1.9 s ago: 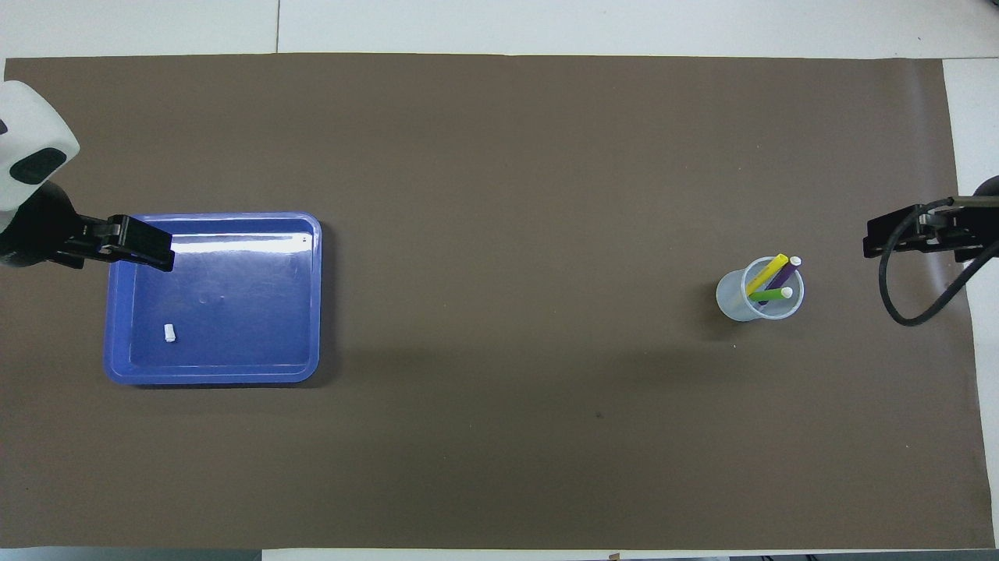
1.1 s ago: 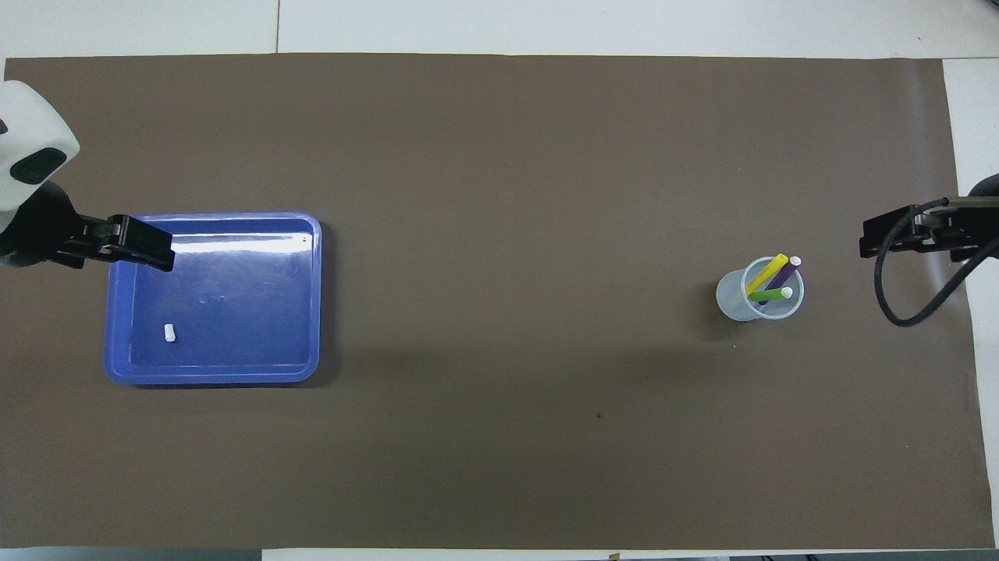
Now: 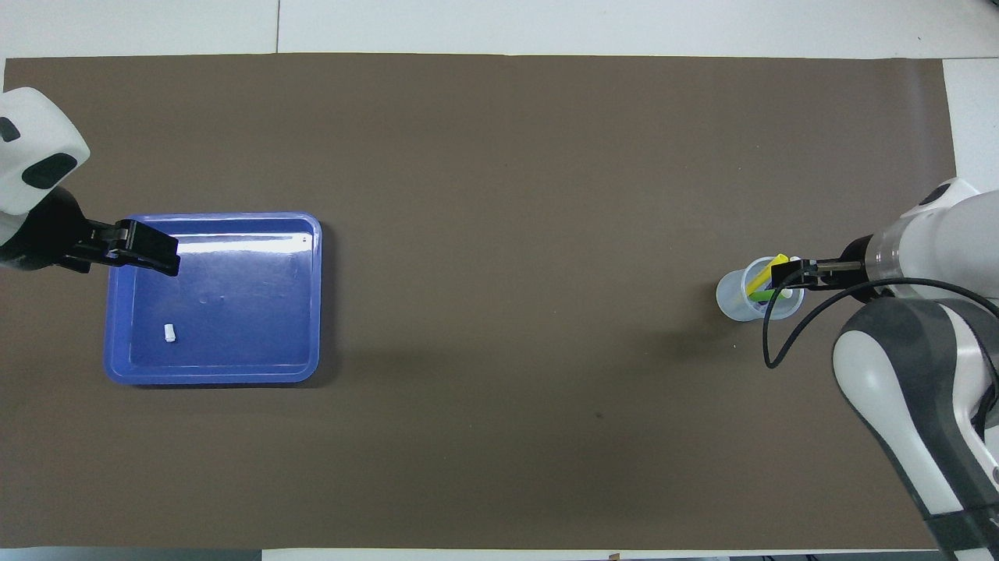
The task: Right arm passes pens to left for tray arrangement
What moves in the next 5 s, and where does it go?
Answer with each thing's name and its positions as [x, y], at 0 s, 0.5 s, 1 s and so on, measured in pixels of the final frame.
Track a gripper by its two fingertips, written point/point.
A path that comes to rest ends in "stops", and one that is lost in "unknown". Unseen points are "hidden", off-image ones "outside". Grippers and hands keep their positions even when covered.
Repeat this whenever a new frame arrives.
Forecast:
green pen: [766, 296] [766, 296] [766, 296] [767, 293] [775, 277] [754, 274] [617, 267] [488, 281] [411, 318] [376, 341] [366, 349]
robot's left gripper: [169, 266]/[86, 264] [171, 269]/[87, 266] [172, 270]/[89, 267] [172, 271]/[90, 268] [172, 271]/[89, 268] [183, 273]/[103, 273] [222, 270]/[162, 312] [262, 245]/[230, 326] [307, 257]/[308, 350] [327, 276]/[344, 365] [330, 289]/[351, 371]
robot's right gripper: [839, 279]/[773, 279] [820, 285]/[767, 286] [806, 286]/[766, 287] [788, 286]/[776, 286] [820, 265]/[807, 265] [808, 268]/[796, 265] [655, 260]/[646, 251] [514, 286]/[506, 273] [445, 318]/[437, 305] [421, 341]/[412, 328] [404, 355]/[396, 342]

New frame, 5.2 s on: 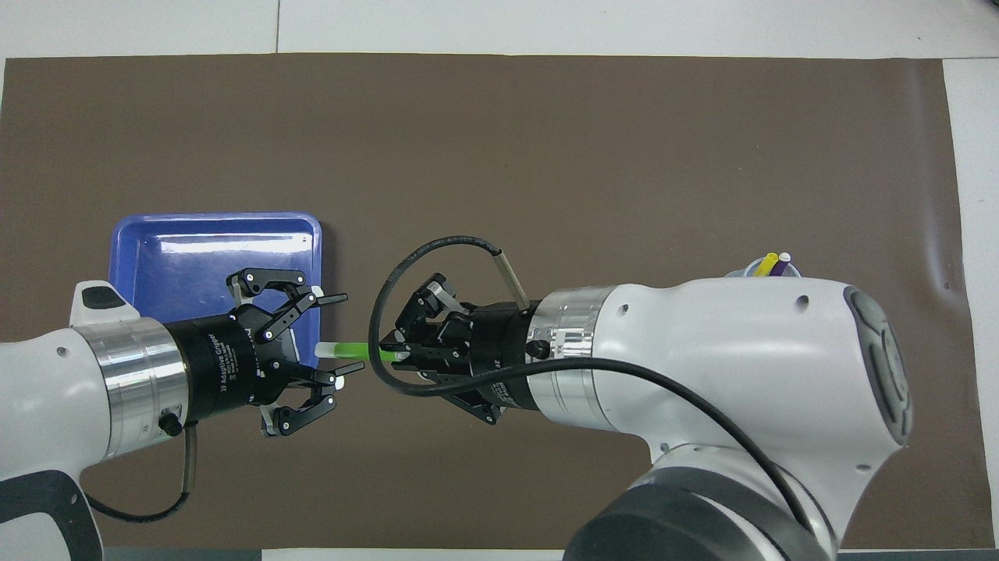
green pen: [364, 351] [360, 344] [354, 336] [346, 328] [325, 321] [272, 317] [252, 317] [244, 305] [265, 308] [269, 314] [270, 315]
robot's left gripper: [336, 295]/[353, 363] [344, 314]/[352, 345] [344, 322]/[348, 341] [335, 317]/[340, 333] [296, 299]/[300, 315] [238, 299]/[236, 313] [223, 290]/[213, 298] [248, 273]/[236, 275] [269, 291]/[258, 291] [276, 298]/[253, 299] [288, 291]/[235, 295]
robot's right gripper: [404, 354]/[395, 341] [402, 347]/[393, 333] [401, 342]/[392, 327] [426, 366]/[387, 309] [530, 339]/[471, 284] [702, 287]/[633, 260] [802, 250]/[741, 238] [806, 244]/[754, 232] [821, 258]/[775, 237] [836, 263]/[777, 232] [803, 267]/[761, 219]

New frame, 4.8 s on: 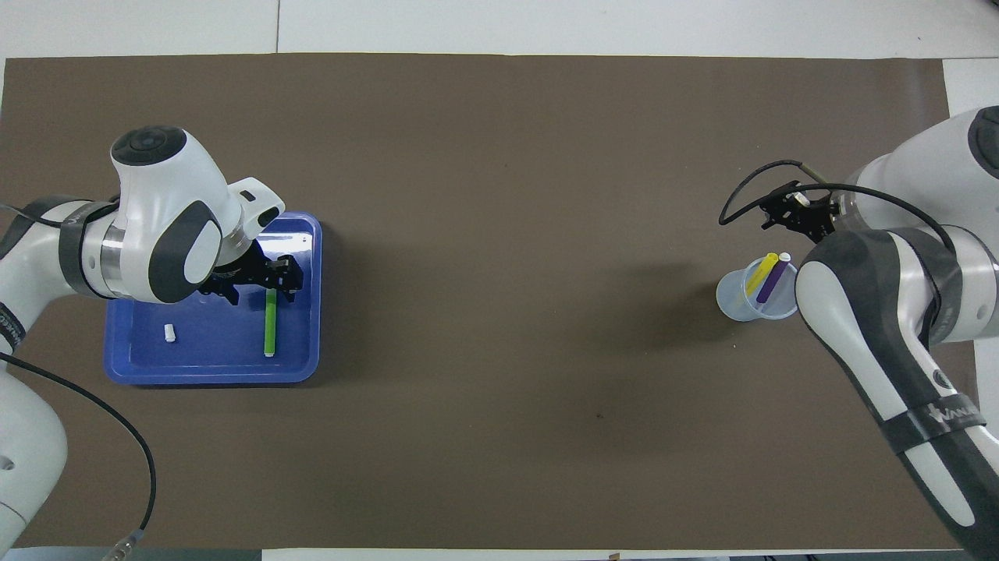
yellow pen: [760, 274] [760, 274] [760, 274] [760, 274] [760, 274] [761, 275] [762, 278] [763, 282] [766, 285] [781, 288] [774, 283]
robot's left gripper: [288, 294]/[237, 297] [275, 279]/[215, 289] [256, 260]/[191, 288] [243, 247]/[188, 305] [234, 240]/[192, 315] [231, 259]/[217, 348] [234, 257]/[239, 351] [240, 259]/[249, 354] [239, 259]/[251, 354] [236, 254]/[252, 348] [236, 249]/[257, 344]
robot's right gripper: [820, 263]/[771, 222] [784, 272]/[759, 219] [771, 276]/[757, 230] [775, 283]/[762, 238] [781, 284]/[770, 241] [775, 285]/[766, 250] [777, 287]/[768, 253] [777, 275]/[774, 264] [778, 282]/[775, 271] [801, 284]/[796, 272] [806, 276]/[799, 263]

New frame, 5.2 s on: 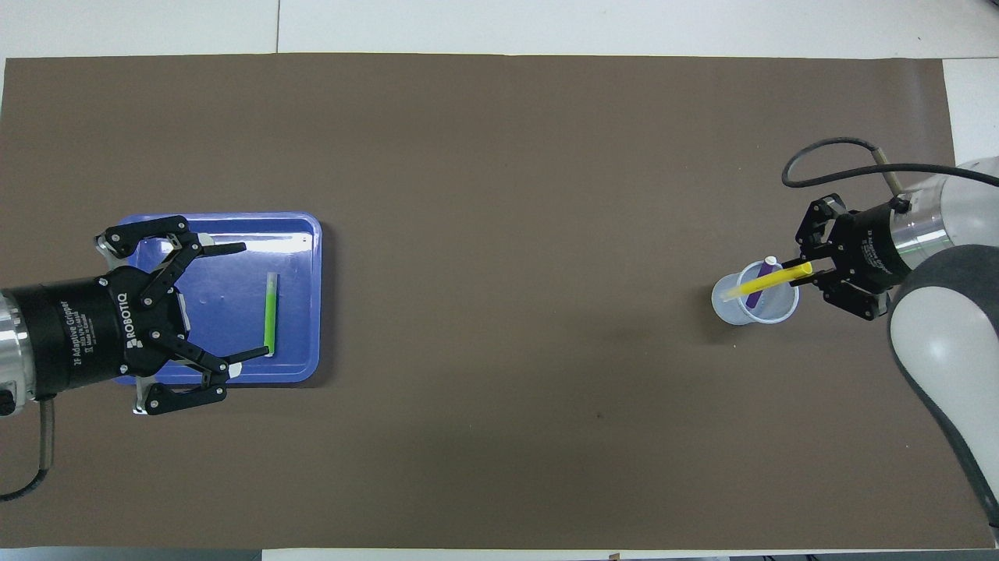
yellow pen: [768, 280] [540, 249] [442, 264] [425, 273] [406, 282] [401, 282] [401, 284] [398, 287] [384, 285] [309, 284] [230, 306]
robot's left gripper: [238, 247]/[263, 340] [318, 273]/[342, 363] [367, 288]/[389, 377] [371, 262]/[395, 348] [375, 251]/[399, 333] [384, 260]/[401, 318] [387, 263]/[401, 313] [387, 277]/[392, 294] [378, 272]/[382, 288] [284, 270]/[282, 285] [205, 293]/[198, 303]
robot's right gripper: [752, 268]/[747, 255] [576, 250]/[574, 234] [477, 272]/[478, 254] [452, 289]/[452, 271] [444, 290]/[444, 273] [440, 290]/[441, 273] [440, 290]/[441, 273] [437, 295]/[437, 277] [452, 309]/[453, 240] [589, 313]/[560, 236] [773, 298]/[707, 262]

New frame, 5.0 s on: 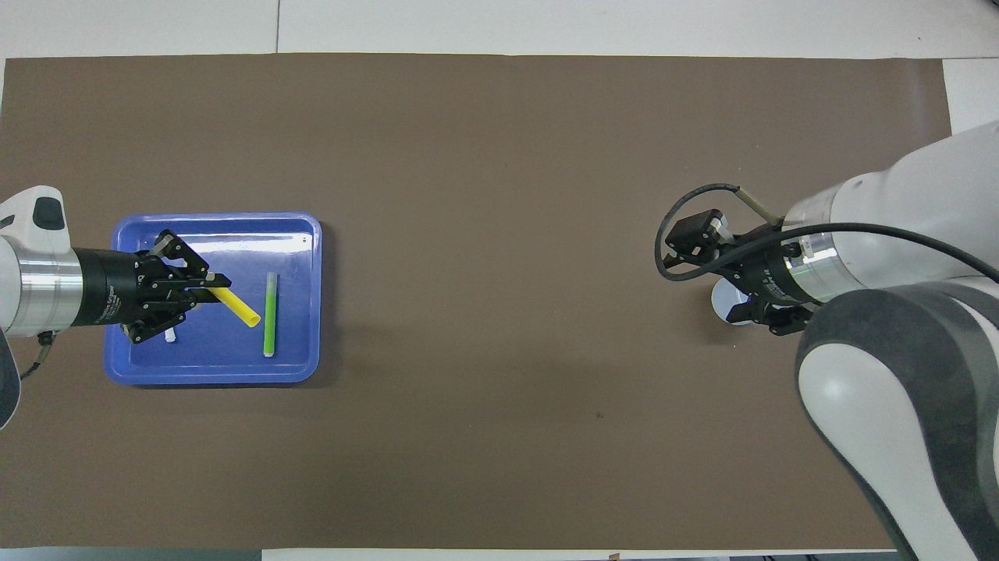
yellow pen: [233, 304] [202, 322] [209, 312] [215, 311] [215, 310] [215, 310] [215, 310] [215, 310] [215, 310] [215, 310] hidden
purple pen: hidden [760, 284] [760, 284] [760, 284] [760, 284] [759, 285] [766, 287] [783, 290] [768, 291] [667, 286] [529, 299]
robot's left gripper: [207, 291]/[200, 300] [201, 304]/[191, 308] [217, 301]/[207, 303] [227, 299]/[198, 303] [221, 288]/[165, 298] [208, 268]/[146, 287] [224, 266]/[164, 308] [265, 270]/[212, 329] [270, 250]/[241, 332] [276, 242]/[284, 334] [321, 267]/[343, 358]
robot's right gripper: [764, 301]/[699, 261] [862, 263]/[791, 253] [831, 261]/[766, 256] [818, 255]/[758, 258] [804, 259]/[750, 263] [797, 256]/[750, 260] [776, 260]/[765, 260] [787, 253]/[775, 253] [833, 258]/[818, 258] [726, 257]/[714, 250] [562, 275]/[555, 261]

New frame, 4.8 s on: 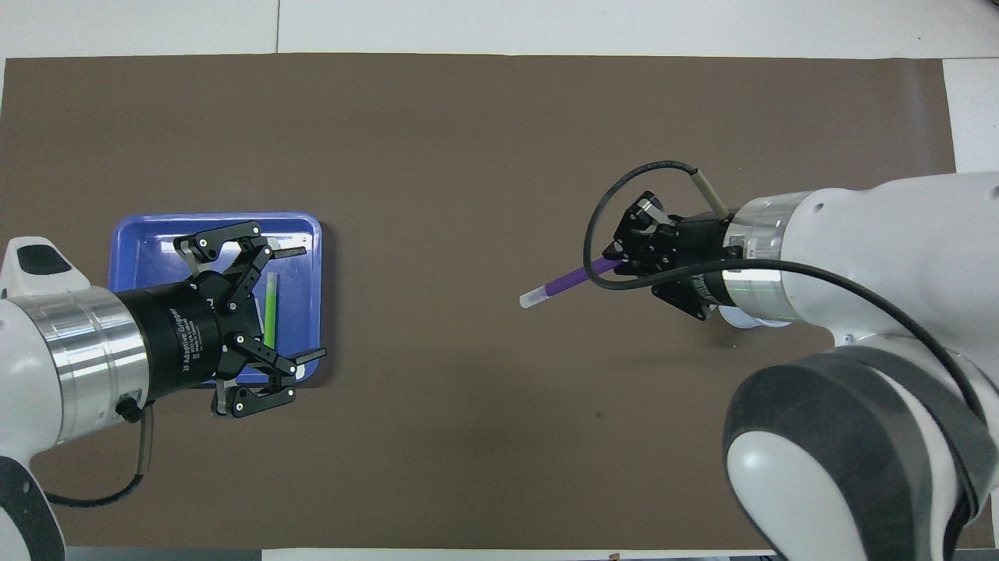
purple pen: [571, 280] [480, 321] [415, 351] [398, 353] [387, 353] [381, 352] [379, 349] [374, 349] [364, 340] [298, 329] [217, 328]
robot's left gripper: [296, 252]/[315, 344] [348, 284]/[373, 374] [379, 307]/[408, 393] [386, 320]/[413, 401] [380, 319]/[407, 400] [370, 319]/[397, 402] [369, 326]/[387, 380] [372, 340]/[377, 355] [360, 332]/[364, 347] [297, 307]/[298, 323] [223, 305]/[217, 317]
robot's right gripper: [628, 260]/[620, 248] [507, 312]/[500, 298] [467, 339]/[460, 325] [440, 346]/[433, 331] [428, 345]/[420, 330] [425, 342]/[418, 327] [425, 341]/[417, 327] [422, 343]/[414, 328] [424, 347]/[408, 315] [492, 352]/[441, 288] [683, 283]/[615, 247]

